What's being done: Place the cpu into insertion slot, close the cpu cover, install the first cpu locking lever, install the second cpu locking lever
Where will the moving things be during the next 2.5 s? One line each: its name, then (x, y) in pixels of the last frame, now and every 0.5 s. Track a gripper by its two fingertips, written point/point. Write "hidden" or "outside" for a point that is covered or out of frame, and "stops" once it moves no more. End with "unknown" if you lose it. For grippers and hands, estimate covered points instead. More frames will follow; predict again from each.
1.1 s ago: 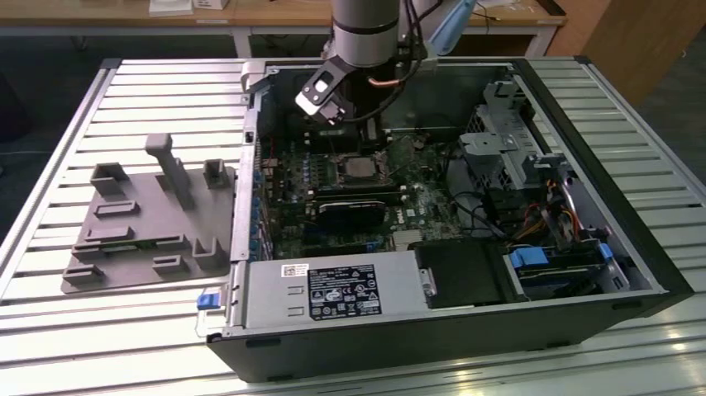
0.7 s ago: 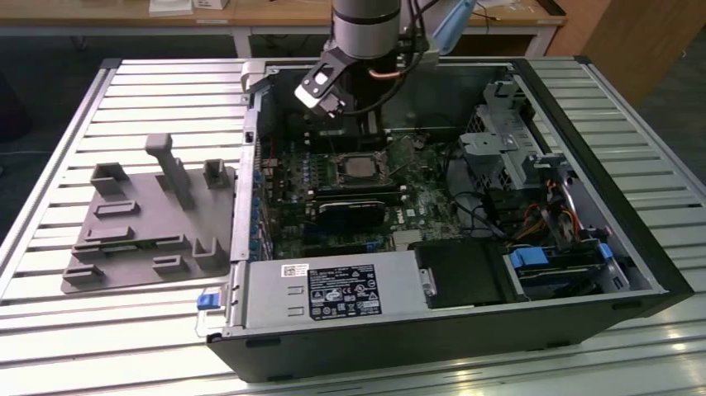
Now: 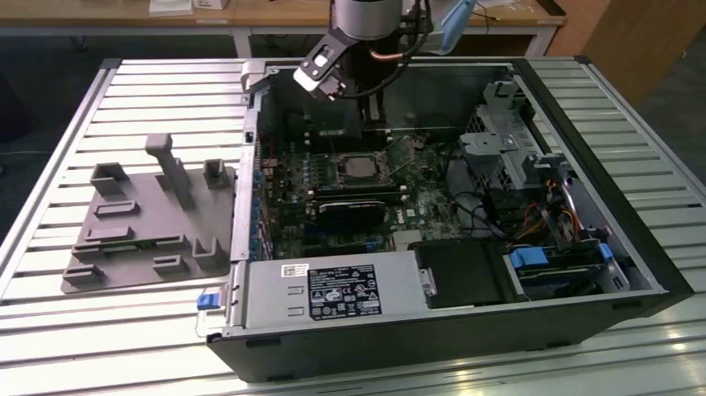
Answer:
gripper: (368, 147)/(368, 147) (361, 134)/(361, 134) stops

